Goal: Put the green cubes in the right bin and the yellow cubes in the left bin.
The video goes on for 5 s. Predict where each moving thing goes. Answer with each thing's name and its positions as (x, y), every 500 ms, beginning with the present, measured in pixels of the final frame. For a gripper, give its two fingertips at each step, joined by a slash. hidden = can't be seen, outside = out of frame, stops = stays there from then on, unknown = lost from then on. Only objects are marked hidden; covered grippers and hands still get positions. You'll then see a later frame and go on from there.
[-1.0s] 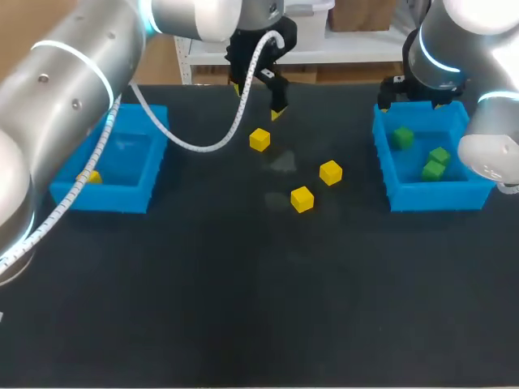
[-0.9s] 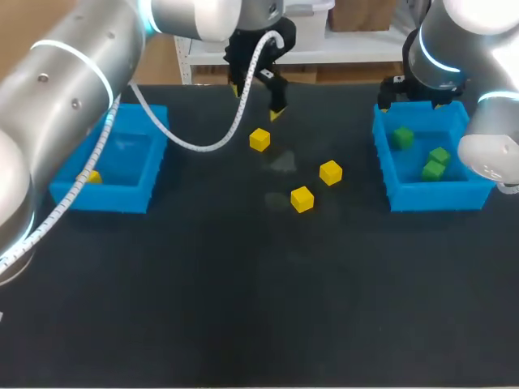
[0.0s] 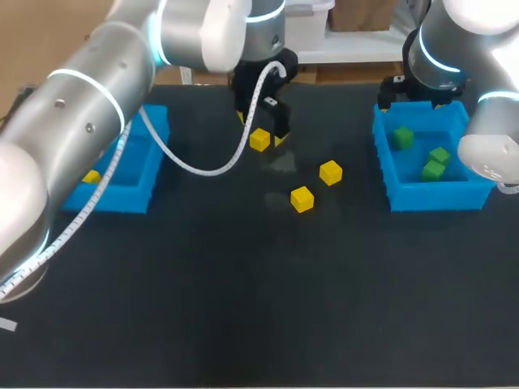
yellow cube: (259, 139) (259, 139) (259, 140) (218, 107) (151, 107) (127, 136) (132, 156) stops
robot's left gripper: (247, 122)/(276, 142) (250, 136)/(279, 157) (254, 144)/(264, 151) (220, 107)/(232, 115) (138, 109)/(153, 114) (107, 128)/(133, 134) (183, 95)/(221, 112) (261, 147)/(286, 173) (278, 171)/(305, 197) (279, 176)/(306, 204) (284, 192)/(298, 207)

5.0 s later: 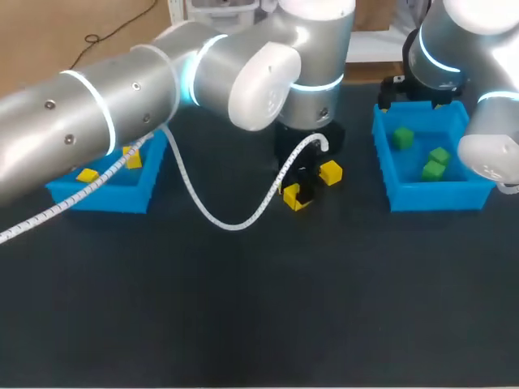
yellow cube: (295, 197) (220, 163) (122, 127) (123, 175) (128, 177) stops
yellow cube: (331, 173) (331, 173) (331, 173) (331, 173) (331, 173) (331, 173) (331, 173) (331, 173) (331, 173) (314, 162) (286, 143)
robot's left gripper: (284, 192)/(298, 207) (223, 147)/(235, 156) (114, 131)/(129, 136) (84, 142)/(122, 149) (177, 111)/(218, 131) (268, 125)/(296, 154) (295, 131)/(322, 161) (306, 147)/(333, 174) (309, 155)/(337, 183) (311, 156)/(339, 182) (321, 170)/(336, 184)

